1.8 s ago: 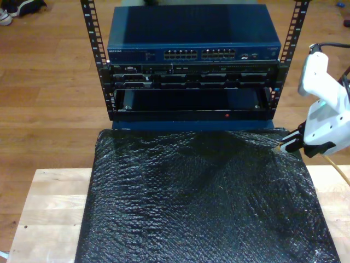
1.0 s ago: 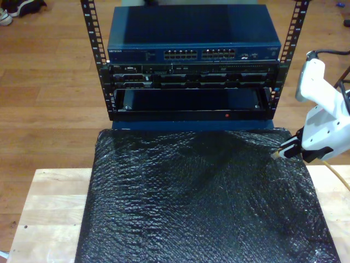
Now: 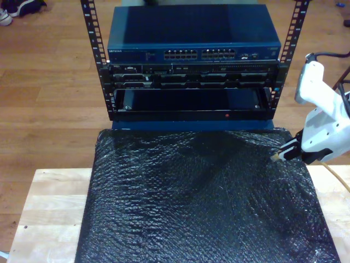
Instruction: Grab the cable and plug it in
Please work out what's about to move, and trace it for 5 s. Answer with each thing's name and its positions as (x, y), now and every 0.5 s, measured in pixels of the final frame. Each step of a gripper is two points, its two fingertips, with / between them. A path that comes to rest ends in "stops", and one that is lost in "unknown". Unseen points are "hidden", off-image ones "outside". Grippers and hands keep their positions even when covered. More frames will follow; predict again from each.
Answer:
yellow ethernet cable: (317, 158) (317, 160) (317, 153) (318, 145) (317, 138) (316, 129) (316, 124) (312, 136) (308, 149) (301, 153) (294, 148)
robot's right gripper: (289, 158)/(290, 154) (289, 160)/(290, 156) (289, 149)/(290, 146) (291, 130)/(292, 126) (276, 116)/(276, 111) (277, 97)/(277, 93) (269, 83)/(269, 78) (247, 83)/(247, 78) (242, 89)/(241, 84) (230, 87)/(229, 83) (225, 77)/(224, 73)

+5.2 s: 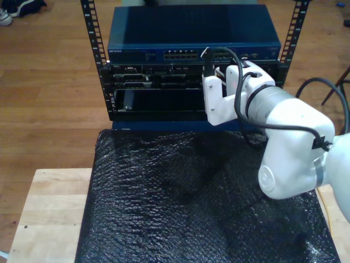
yellow ethernet cable: (291, 145) (289, 144) (288, 142) (288, 137) (289, 136) (288, 137) (285, 138) (282, 137) stops
robot's right gripper: (225, 74)/(224, 70) (226, 71)/(226, 67) (230, 63)/(230, 60) (239, 59)/(240, 55) (247, 60)/(248, 56) (248, 63)/(248, 60) (242, 64)/(242, 62) (238, 64)/(239, 61) (236, 64)/(236, 61) (234, 60)/(234, 57) (237, 61)/(238, 58)

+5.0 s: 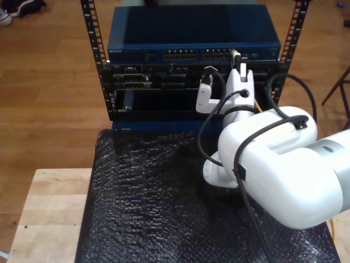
robot's right gripper: (237, 61)/(238, 58) (238, 61)/(238, 58) (237, 60)/(238, 58) (236, 61)/(236, 58) (236, 62)/(236, 59) (233, 58)/(234, 55) (233, 61)/(234, 57) (233, 68)/(235, 59) (247, 89)/(250, 71) (320, 121)/(315, 86) outside

